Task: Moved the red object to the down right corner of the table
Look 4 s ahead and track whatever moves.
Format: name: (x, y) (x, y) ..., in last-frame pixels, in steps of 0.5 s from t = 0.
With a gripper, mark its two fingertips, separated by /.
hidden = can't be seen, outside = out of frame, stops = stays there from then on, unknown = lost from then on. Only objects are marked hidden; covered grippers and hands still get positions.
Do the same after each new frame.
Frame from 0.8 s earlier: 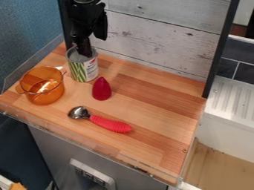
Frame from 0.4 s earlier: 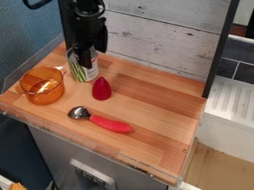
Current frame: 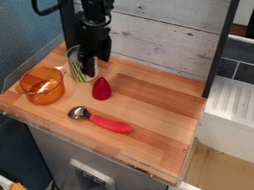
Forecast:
red cone-shaped toy: (102, 89) (102, 89) (101, 89) (103, 91) (128, 96) (153, 109) (158, 132) (154, 137) (150, 142)
black robot gripper: (91, 77)/(106, 61) (93, 89)/(109, 76) (95, 94)/(110, 82) (99, 97)/(112, 86) (122, 104)/(138, 92) (146, 117)/(166, 105) (149, 140)/(172, 128) (144, 146)/(167, 133) (138, 151)/(163, 138)

